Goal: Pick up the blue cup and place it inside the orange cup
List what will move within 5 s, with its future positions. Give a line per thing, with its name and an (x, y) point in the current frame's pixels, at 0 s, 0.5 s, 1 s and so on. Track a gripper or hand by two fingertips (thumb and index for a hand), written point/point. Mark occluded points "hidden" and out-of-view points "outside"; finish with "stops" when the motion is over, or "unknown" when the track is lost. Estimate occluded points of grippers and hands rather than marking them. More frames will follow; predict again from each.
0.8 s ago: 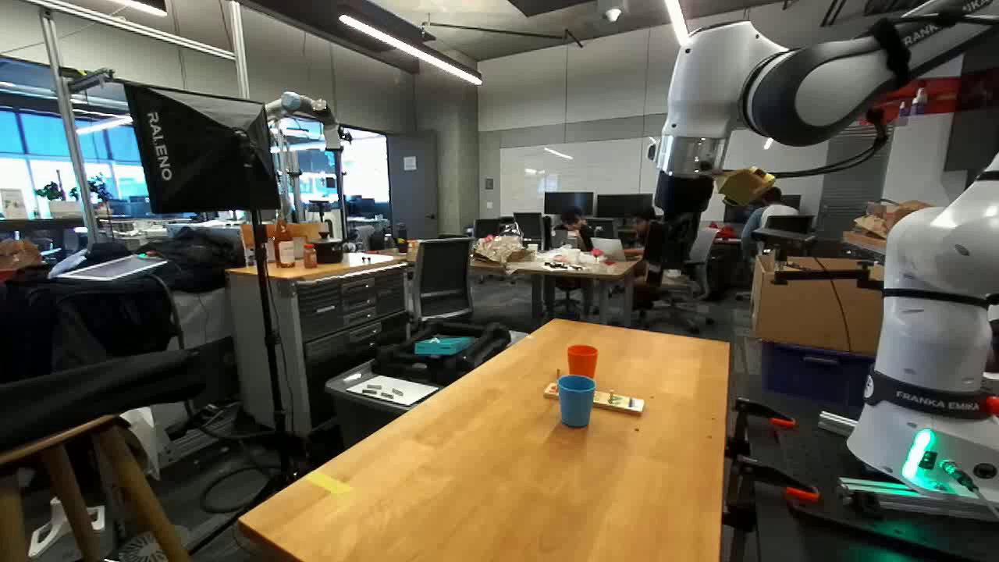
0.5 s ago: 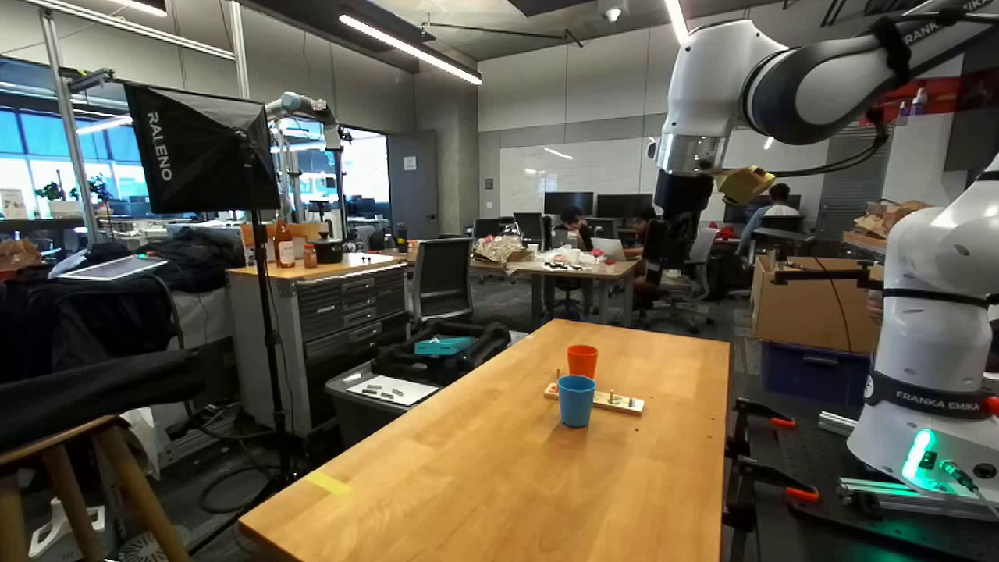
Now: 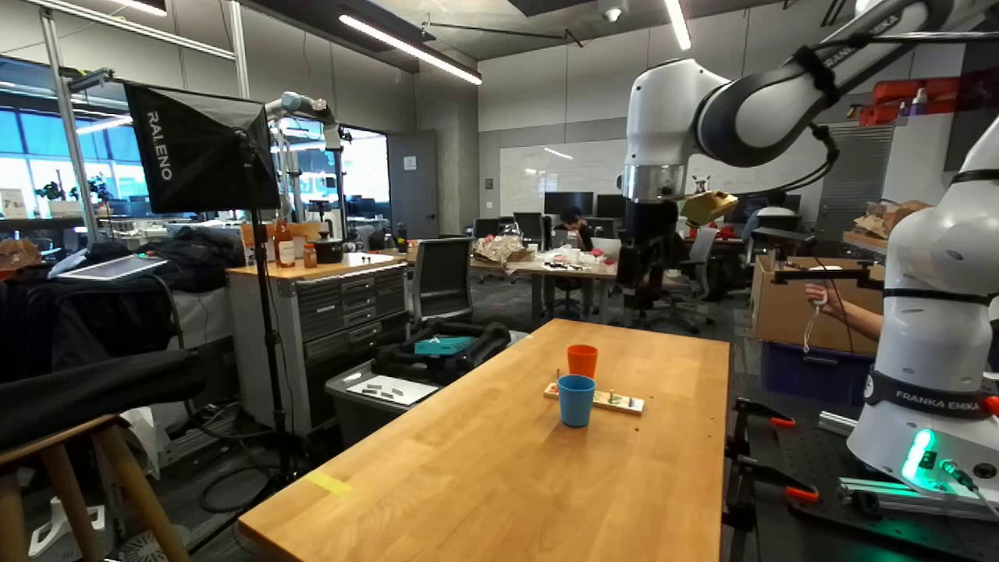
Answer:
blue cup: (576, 401) (576, 401) (576, 401) (576, 401) (576, 401) (577, 401) (577, 400) (574, 389) (571, 378) (563, 359) (556, 319)
human hand: (815, 286)/(805, 289) (803, 292)/(794, 296) (791, 298)/(782, 303) (799, 314)/(786, 320) (788, 323)/(777, 328) (782, 326)/(771, 331) (777, 327)/(766, 332) (789, 312)/(779, 317) (801, 298)/(791, 301) (813, 286)/(804, 290) (827, 293)/(816, 299)
gripper: (653, 290)/(632, 307) (612, 324)/(586, 338) (580, 346)/(552, 360) (578, 348)/(552, 363) (588, 366)/(563, 384) (589, 377)/(563, 397) (588, 394)/(563, 413) (578, 406)/(568, 414) (570, 399)/(568, 400) (551, 360)/(549, 361) (542, 317)/(540, 318)

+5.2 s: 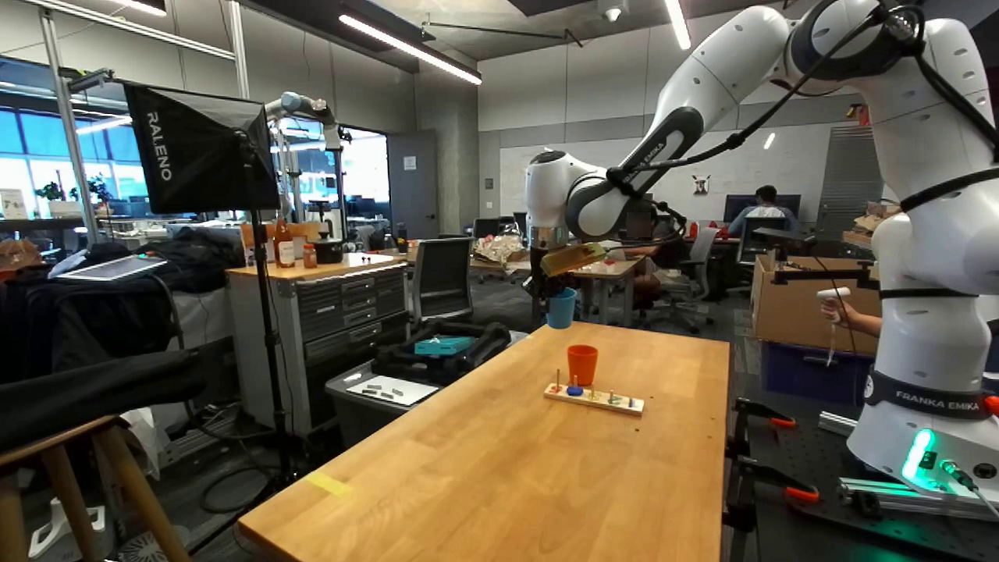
blue cup: (559, 309) (578, 309) (590, 319) (589, 324) (587, 328) (586, 330) (585, 334) (583, 344) (582, 354) stops
human hand: (832, 298)/(821, 304) (835, 311)/(822, 318) (831, 315)/(818, 321) (825, 315)/(813, 321) (819, 314)/(807, 320) (820, 310)/(807, 317) (821, 308)/(807, 314) (820, 309)/(807, 315) (820, 310)/(807, 316) (825, 299)/(812, 305) (835, 275)/(823, 281)
gripper: (547, 310)/(546, 311) (566, 311)/(565, 312) (579, 322)/(577, 323) (577, 327)/(576, 328) (575, 331)/(573, 332) (576, 337)/(574, 338) (573, 335)/(571, 336) (566, 324)/(564, 325) (569, 325)/(565, 326) (579, 321)/(556, 330) (576, 312)/(543, 326)

